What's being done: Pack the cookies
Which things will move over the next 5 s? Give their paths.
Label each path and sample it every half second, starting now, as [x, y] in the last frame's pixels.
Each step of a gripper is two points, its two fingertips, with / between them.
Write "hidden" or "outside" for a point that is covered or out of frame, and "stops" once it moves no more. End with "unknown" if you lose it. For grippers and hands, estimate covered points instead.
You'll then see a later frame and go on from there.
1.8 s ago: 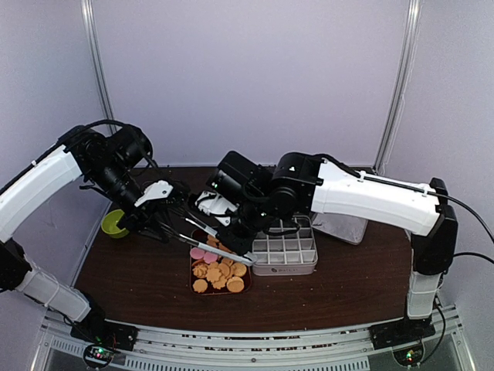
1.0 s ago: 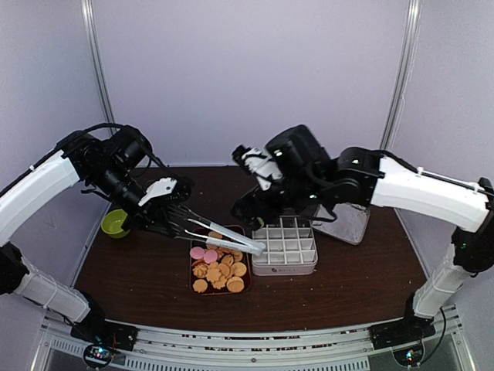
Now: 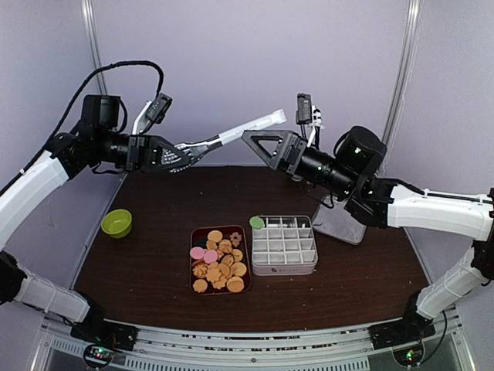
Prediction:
white-handled slotted tongs: [225, 138] [224, 143] [224, 143] [224, 143] [224, 143] [224, 143] [225, 142] [225, 142] [238, 136] [264, 168] [272, 189]
robot's left gripper: [189, 159]/[188, 159] [186, 167]/[186, 167] [184, 167]/[184, 167] [184, 167]/[183, 168] [184, 168]/[184, 168] [184, 168]/[184, 168] [184, 168]/[184, 168] [185, 168]/[185, 168] [184, 167]/[181, 177] [149, 168]/[156, 184] [138, 182]/[148, 201]
robot's right gripper: [245, 134]/[252, 139] [247, 128]/[246, 134] [239, 139]/[237, 144] [236, 141]/[234, 144] [237, 138]/[235, 142] [239, 136]/[237, 141] [242, 134]/[239, 139] [243, 133]/[241, 138] [252, 129]/[251, 132] [269, 160]/[276, 159] [271, 186]/[279, 184]

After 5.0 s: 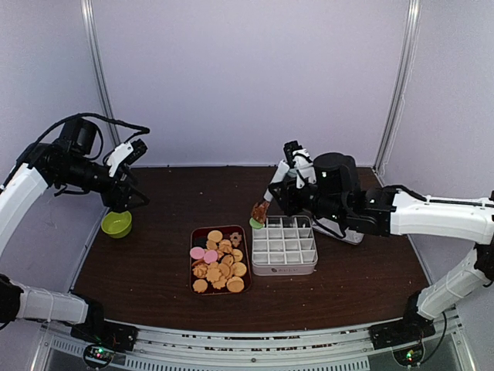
white-handled slotted tongs: [272, 190] [269, 188] [266, 195] [266, 196] [268, 192] [272, 177] [246, 197] [231, 216] [224, 225] [227, 228] [238, 211]
orange swirl cookie: [225, 248] [225, 248] [225, 248] [225, 248] [225, 248] [225, 248] [225, 248] [225, 248] [225, 248] [225, 248] [232, 234]
robot's left gripper: [138, 183]/[148, 201] [138, 187]/[148, 206] [138, 188]/[148, 207] [137, 188]/[148, 207] [138, 188]/[148, 207] [139, 189]/[149, 207] [139, 189]/[149, 207] [138, 194]/[149, 212] stops
robot's right gripper: [270, 188]/[278, 185] [267, 186]/[275, 184] [262, 191]/[270, 189] [262, 192]/[269, 190] [264, 191]/[270, 189] [273, 175]/[280, 173] [242, 195]/[249, 192] [223, 222]/[233, 216] [220, 225]/[232, 219] [223, 226]/[233, 220] [232, 212]/[240, 208]

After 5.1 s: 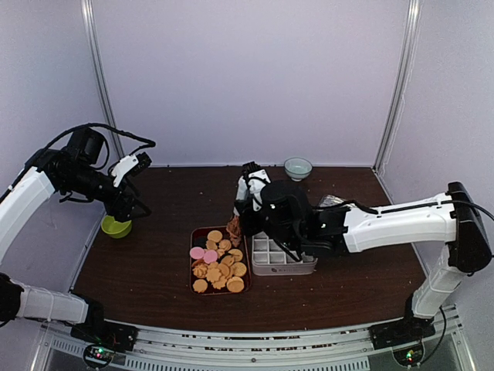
white-handled slotted tongs: [240, 207] [264, 191] [276, 193] [282, 195] [261, 199] [239, 202] [213, 231] [213, 232] [214, 230] [218, 222] [215, 221]
orange swirl cookie: [234, 230] [254, 215] [269, 217] [277, 220] hidden hidden hidden hidden hidden hidden hidden
robot's right gripper: [237, 203]/[245, 200] [281, 184]/[289, 183] [286, 191]/[293, 189] [280, 191]/[288, 189] [280, 190]/[290, 188] [244, 195]/[255, 191] [208, 228]/[219, 222] [208, 229]/[220, 222] [209, 228]/[219, 223] [215, 221]/[223, 217] [217, 213]/[224, 210]

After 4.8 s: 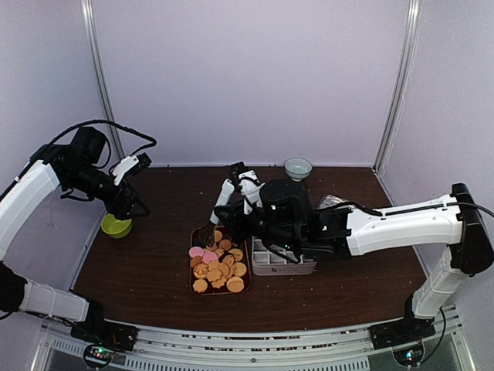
white-handled slotted tongs: [218, 212] [208, 234] [211, 238] [211, 238] [210, 237] [223, 226] [278, 196] [303, 182] [297, 187] [291, 189] [279, 191]
orange round cookie: [224, 270] [224, 270] [224, 270] [221, 269] [220, 268] [225, 263] [274, 232] [300, 216] [296, 219] [292, 223] [289, 225]
robot's right gripper: [216, 210]/[224, 207] [206, 231]/[215, 226] [206, 237]/[219, 229] [205, 241]/[218, 233] [206, 237]/[213, 233] [218, 220]/[224, 217] [282, 174]/[289, 172] [304, 177]/[311, 176] [293, 180]/[300, 179] [289, 182]/[296, 181] [284, 179]/[294, 176]

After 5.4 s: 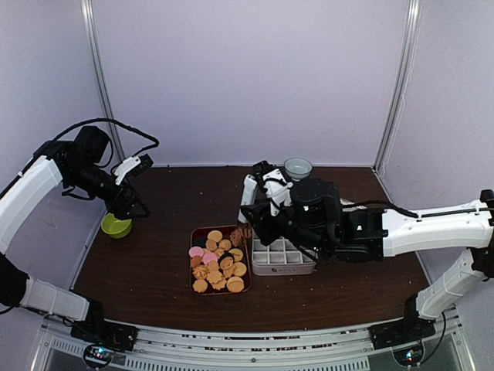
white-handled slotted tongs: [246, 209] [233, 227] [219, 238] [208, 233] [194, 229] [170, 227] [162, 227] [162, 228] [163, 226] [161, 225] [165, 215]
robot's left gripper: [141, 200]/[149, 214] [141, 200]/[149, 215] [141, 200]/[149, 215] [141, 200]/[149, 215] [141, 201]/[149, 215] [141, 211]/[149, 227] [155, 223]/[158, 241] [158, 220]/[158, 236] [163, 218]/[163, 224] [167, 220]/[167, 222] [168, 207]/[168, 207]
robot's right gripper: [243, 209]/[253, 203] [216, 242]/[227, 234] [219, 235]/[231, 228] [218, 234]/[230, 228] [220, 228]/[223, 226] [217, 225]/[232, 219] [247, 215]/[259, 211] [262, 215]/[274, 212] [265, 215]/[275, 213] [267, 216]/[275, 214] [266, 209]/[273, 207]

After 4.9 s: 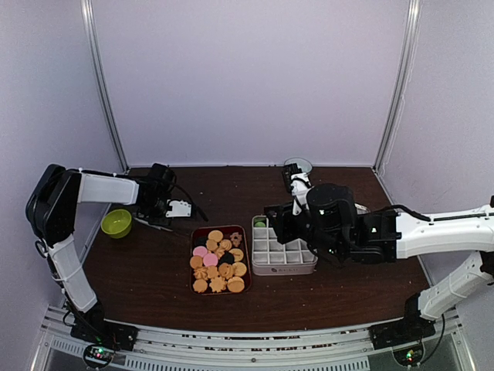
white-handled slotted tongs: [161, 224] [177, 190] [193, 158] [203, 165] [214, 180] [225, 196] [222, 206] [219, 218] [215, 224] [216, 225] [220, 227]
robot's left gripper: [167, 214]/[167, 215] [169, 184]/[169, 185] [194, 159]/[194, 159] [212, 167]/[212, 167] [217, 167]/[217, 167] [200, 163]/[194, 178] [184, 191]/[177, 208] [183, 199]/[177, 217] [182, 198]/[176, 215] [181, 214]/[181, 215] [184, 217]/[184, 218]
robot's right gripper: [266, 210]/[273, 208] [266, 208]/[276, 205] [252, 199]/[267, 196] [215, 185]/[228, 181] [207, 190]/[212, 189] [229, 209]/[230, 209] [235, 219]/[236, 218] [236, 229]/[236, 228] [235, 233]/[236, 232] [230, 236]/[231, 235] [225, 239]/[236, 228]

